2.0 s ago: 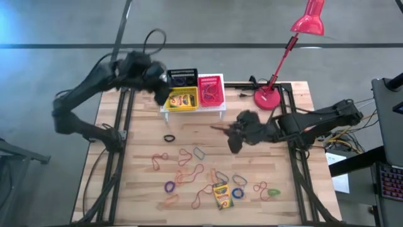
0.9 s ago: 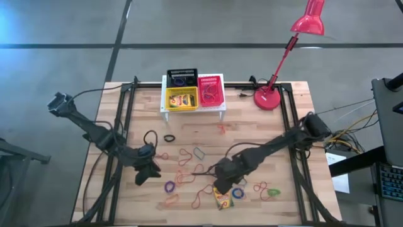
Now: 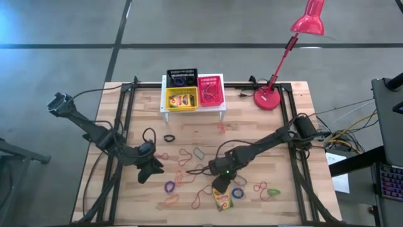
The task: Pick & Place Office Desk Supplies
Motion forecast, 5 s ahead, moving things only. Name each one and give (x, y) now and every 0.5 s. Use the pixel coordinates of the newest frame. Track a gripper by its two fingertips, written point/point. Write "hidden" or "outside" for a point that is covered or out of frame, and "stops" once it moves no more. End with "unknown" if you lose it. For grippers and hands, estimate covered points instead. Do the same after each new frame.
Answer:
yellow crayon box: (222, 197) (214, 188) (206, 182) (199, 178) (191, 174) (186, 174) (182, 177) (182, 177) (194, 177) (194, 166) (186, 142)
robot's left gripper: (163, 167)/(164, 173) (166, 160)/(167, 166) (174, 156)/(174, 163) (185, 162)/(184, 174) (188, 174)/(188, 176) (181, 178)/(180, 179) (178, 180)/(177, 182) (177, 180)/(177, 182) (173, 178)/(172, 186) (157, 164)/(158, 170) (155, 164)/(156, 169)
robot's right gripper: (223, 185)/(224, 184) (220, 183)/(220, 183) (201, 168)/(201, 168) (194, 165)/(194, 165) (195, 168)/(195, 167) (192, 171)/(193, 169) (182, 181)/(182, 172) (177, 184)/(178, 179) (196, 180)/(196, 179) (211, 169)/(212, 169) (178, 126)/(179, 126)

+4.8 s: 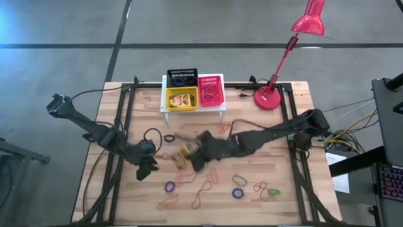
yellow crayon box: (186, 155) (185, 123) (185, 98) (183, 99) stops
robot's left gripper: (157, 164)/(157, 170) (157, 160)/(157, 165) (158, 158)/(158, 163) (158, 158)/(158, 163) (158, 158)/(158, 163) (158, 158)/(158, 163) (158, 157)/(159, 162) stops
robot's right gripper: (186, 155)/(187, 154) (191, 98)/(192, 98) (189, 98)/(189, 98) (179, 100)/(181, 100) (178, 97)/(185, 96) (188, 96)/(194, 93) (201, 146)/(205, 140) (210, 160)/(217, 155) (216, 136)/(223, 133) (220, 134)/(224, 133) (222, 135)/(222, 135)

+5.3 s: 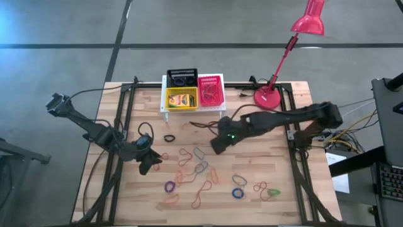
red rubber band: (159, 161) (159, 161) (159, 161) (159, 161) (159, 161) (159, 161) (159, 161) (165, 161) (178, 163) (206, 129) hidden
robot's left gripper: (161, 157)/(162, 162) (161, 157)/(162, 162) (162, 152)/(164, 157) (161, 148)/(164, 152) (159, 152)/(162, 155) (152, 158)/(156, 162) (157, 154)/(159, 160) (162, 159)/(162, 159) (175, 164)/(175, 164) (207, 125)/(207, 125) (215, 89)/(215, 89)
robot's right gripper: (218, 142)/(218, 142) (206, 106)/(206, 106) (210, 89)/(211, 88) (214, 88)/(218, 83) (214, 105)/(218, 98) (228, 141)/(233, 136) (242, 142)/(246, 138) (249, 134)/(252, 131) (255, 133)/(258, 129) (254, 133)/(256, 131) (242, 136)/(244, 134)

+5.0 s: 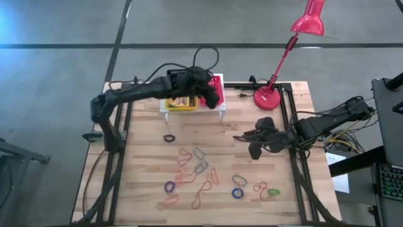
green hair tie: (274, 192) (274, 192) (274, 192) (274, 192) hidden hidden hidden hidden (214, 145) (193, 133) (190, 135)
robot's left gripper: (215, 89)/(215, 89) (208, 89)/(209, 90) (206, 81)/(211, 85) (198, 99)/(201, 103) (186, 115)/(189, 119) (177, 115)/(179, 119) (177, 116)/(179, 120) (175, 119)/(176, 124) (194, 129)/(193, 135) (195, 129)/(193, 137) (191, 139)/(191, 139)
robot's right gripper: (242, 136)/(244, 134) (242, 137)/(243, 134) (242, 138)/(243, 136) (258, 174)/(261, 170) (277, 189)/(279, 185) (273, 195)/(275, 191) (274, 199)/(274, 198) (261, 189)/(261, 188) (209, 142)/(210, 141) (192, 137)/(192, 136) (195, 143)/(196, 141)

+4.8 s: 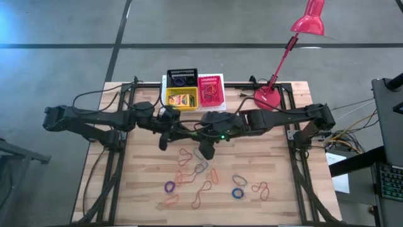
green hair tie: (190, 133) (187, 125) (178, 81) stops
red rubber band: (261, 190) (261, 190) (261, 190) (261, 190) (261, 190) (261, 190) (261, 190) (261, 190) (261, 190) (243, 183) (218, 131)
robot's left gripper: (193, 135)/(192, 138) (184, 127)/(184, 128) (177, 77)/(177, 77) (177, 77)/(180, 79) (166, 71)/(171, 75) (162, 96)/(164, 101) (175, 130)/(175, 136) (183, 130)/(183, 136) stops
robot's right gripper: (193, 137)/(193, 136) (201, 148)/(204, 142) (210, 140)/(215, 134) (213, 139)/(219, 134) (225, 146)/(230, 140) (244, 174)/(249, 169) (259, 183)/(264, 178) (261, 187)/(266, 182) (265, 188)/(266, 187) (252, 182)/(252, 182) (216, 133)/(216, 133)

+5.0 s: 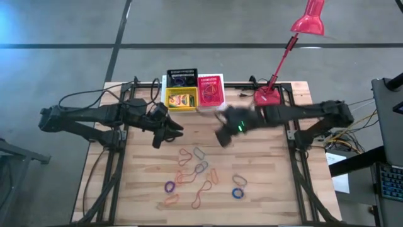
red rubber band: (218, 131) (213, 105) (211, 94) stops
robot's right gripper: (216, 133)/(216, 133) (208, 88)/(208, 88) (209, 87)/(209, 87) (214, 86)/(219, 84) (221, 108)/(226, 102) (229, 150)/(233, 144) (240, 184)/(247, 178) (235, 186)/(240, 183) (235, 190)/(235, 189) (224, 175)/(224, 174) (229, 161)/(229, 161)

